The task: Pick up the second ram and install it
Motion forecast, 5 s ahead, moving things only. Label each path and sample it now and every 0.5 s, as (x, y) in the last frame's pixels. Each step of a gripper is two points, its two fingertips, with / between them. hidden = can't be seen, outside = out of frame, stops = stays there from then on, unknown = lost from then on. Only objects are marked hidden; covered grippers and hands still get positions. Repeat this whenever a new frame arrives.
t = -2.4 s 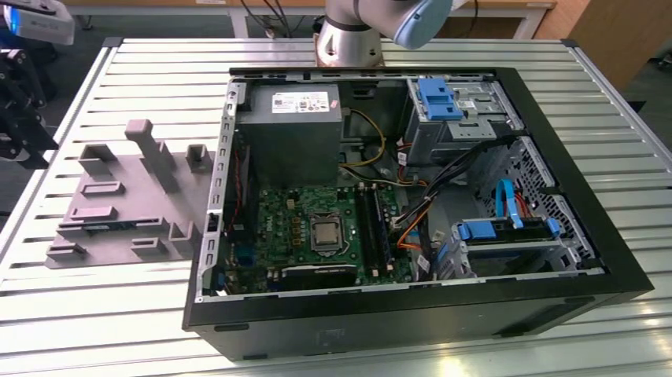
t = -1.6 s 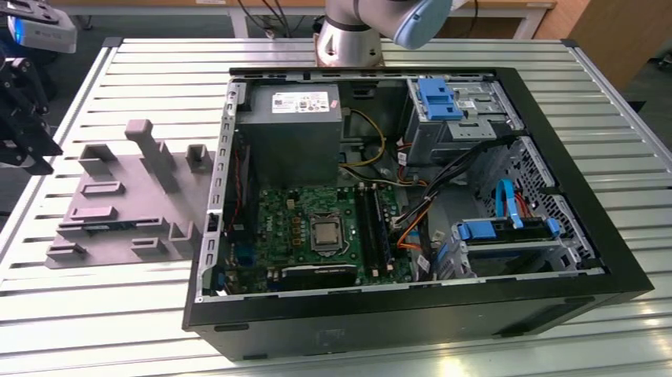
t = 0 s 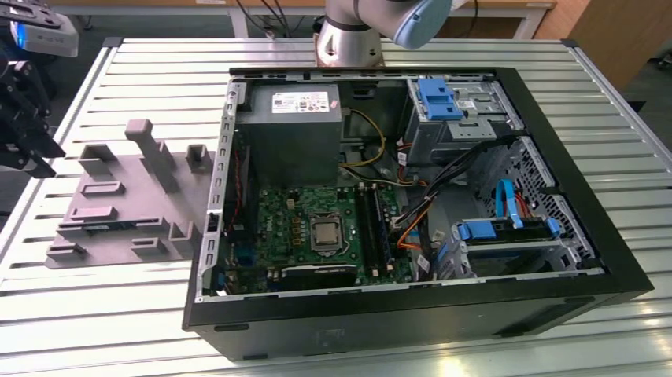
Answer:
gripper: (58, 172)/(51, 190) (62, 173)/(53, 196) (66, 177)/(58, 200) (70, 182)/(62, 205) (74, 188)/(66, 211) (77, 193)/(68, 216) (77, 194)/(69, 216) (77, 194)/(69, 217) (79, 196)/(71, 219) stops

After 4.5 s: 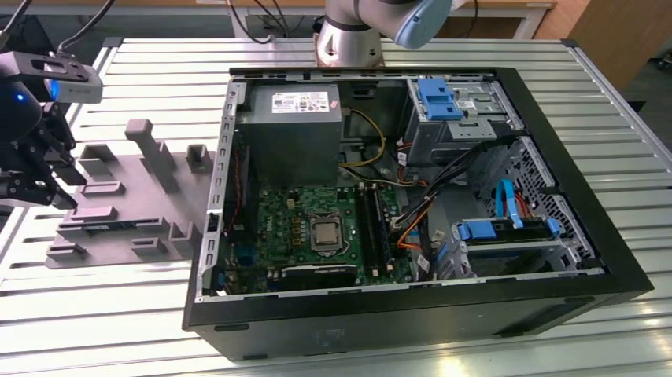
gripper: (81, 198)/(73, 220) (83, 199)/(75, 222) (85, 202)/(77, 225) (88, 207)/(80, 229) (90, 210)/(83, 232) (90, 210)/(83, 232) (91, 212)/(84, 234) (95, 216)/(88, 238) (98, 219)/(91, 241) stops

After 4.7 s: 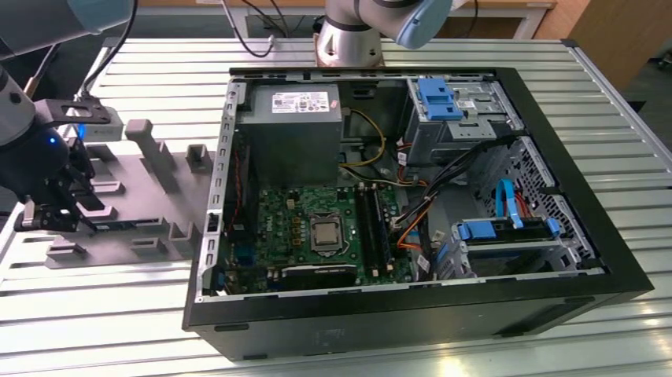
gripper: (99, 221)/(93, 242) (99, 221)/(93, 242) (100, 220)/(93, 241) (100, 220)/(94, 242) (101, 221)/(95, 242) (101, 221)/(95, 242) (101, 221)/(95, 242) (104, 223)/(97, 244) (106, 225)/(100, 246) (107, 230)/(103, 245) (108, 230)/(104, 246)

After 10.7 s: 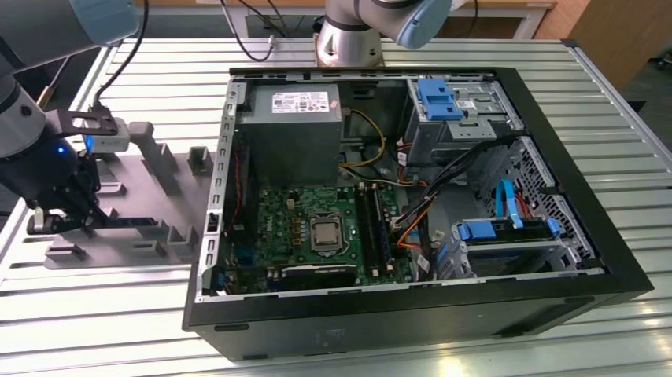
RAM stick: (105, 223) (103, 222) (101, 220) (99, 218) (96, 215) (93, 212) (89, 207) (85, 203) (79, 195) (72, 186) (65, 179)
gripper: (103, 233)/(102, 235) (100, 231)/(100, 233) (99, 229)/(98, 231) (97, 227)/(96, 230) (94, 225)/(93, 227) (90, 221)/(89, 224) (87, 218)/(86, 221) (82, 214)/(81, 216) (76, 208)/(75, 211) (66, 199)/(65, 202) (57, 192)/(56, 194)

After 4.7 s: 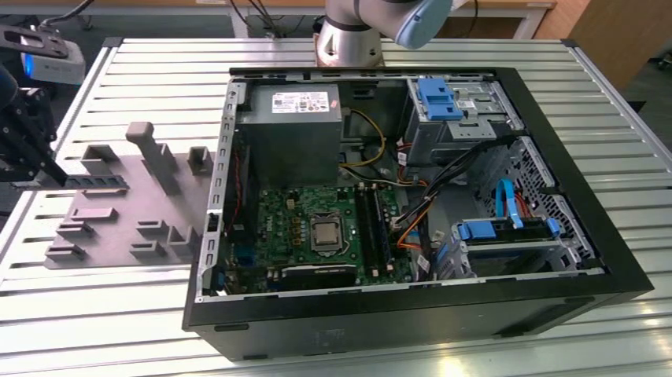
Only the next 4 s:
RAM stick: (69, 183) (61, 176) (54, 165) (50, 155) (36, 146) (23, 136) (18, 129) stops
gripper: (63, 196)/(61, 199) (54, 188)/(53, 191) (45, 180)/(43, 183) (35, 171)/(33, 174) (25, 162)/(23, 165) (16, 154)/(14, 157) (7, 146)/(5, 149) stops

